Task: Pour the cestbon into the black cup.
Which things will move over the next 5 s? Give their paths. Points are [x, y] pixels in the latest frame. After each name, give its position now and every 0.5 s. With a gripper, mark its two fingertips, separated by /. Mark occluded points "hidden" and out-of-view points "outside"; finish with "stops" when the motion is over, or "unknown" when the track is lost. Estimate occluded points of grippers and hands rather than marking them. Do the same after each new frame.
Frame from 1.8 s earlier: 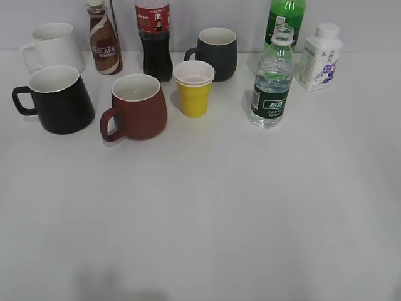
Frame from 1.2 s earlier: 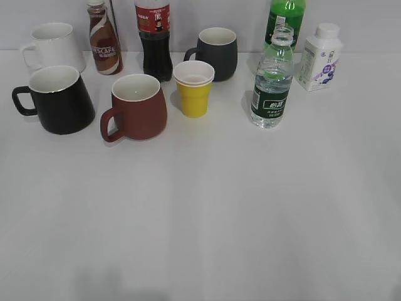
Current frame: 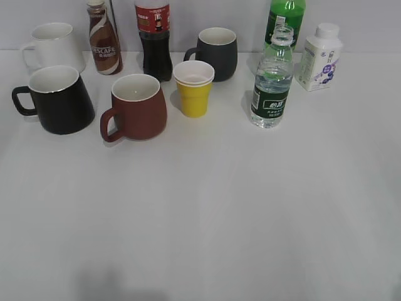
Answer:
black mug with white interior: [58, 100] [58, 100] [58, 100] [58, 98] [58, 97] [62, 97] [65, 95] [54, 81] [40, 55] [28, 32] [25, 26]
robot's left gripper: outside outside outside/[19, 133] [4, 101]/[25, 101] [19, 96]/[34, 97] [27, 94]/[35, 95] [27, 89]/[30, 90] [13, 74]/[15, 75] outside outside outside
robot's right gripper: outside outside outside outside outside outside outside outside outside [353, 112]/[376, 112] [308, 63]/[339, 57]

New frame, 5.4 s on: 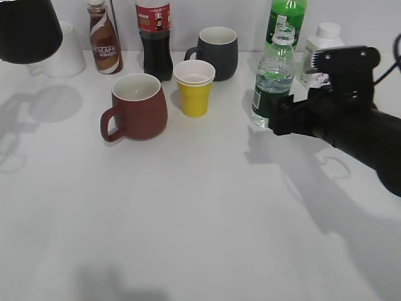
black mug with white interior: [22, 23] [34, 36] [88, 70] [143, 103] [165, 119] [167, 117] [167, 119] [162, 103] [127, 71] [47, 54] [59, 98]
clear Cestbon water bottle: [274, 80] [272, 78] [256, 65] [240, 52] [232, 35] [232, 15] [233, 10] [234, 10] [242, 18] [263, 41] [270, 45]
robot's left gripper: outside outside [15, 25]/[18, 26] [113, 74]/[116, 75] [126, 89]/[129, 91] [129, 84]/[131, 86] [130, 86]/[132, 87] [130, 84]/[132, 86] [85, 36]/[88, 36] outside [22, 101]/[25, 101]
robot's right gripper: [269, 102]/[308, 97] [252, 92]/[286, 92] [243, 89]/[266, 80] [224, 60]/[237, 28] [225, 47]/[229, 10] [228, 16]/outside [232, 7]/outside [231, 17]/outside [222, 44]/[247, 27] [247, 60]/[273, 50] [249, 64]/[275, 55]

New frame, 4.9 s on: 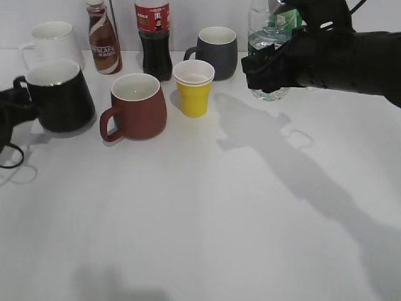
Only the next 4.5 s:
black mug with white interior: [58, 96] [63, 103] [65, 103] stops
clear Cestbon water bottle: [270, 45] [270, 46] [279, 62] [288, 78] [296, 95] stops
robot's left gripper: [19, 94]/[21, 93] [24, 99]/[29, 98] [12, 91]/[27, 90] outside/[12, 101] outside/[8, 91] outside outside stops
robot's right gripper: [249, 64]/[275, 55] [249, 64]/[275, 55] [269, 58]/[296, 52] [277, 94]/[302, 91] [272, 97]/[309, 93] [315, 6]/outside [389, 88]/outside outside stops

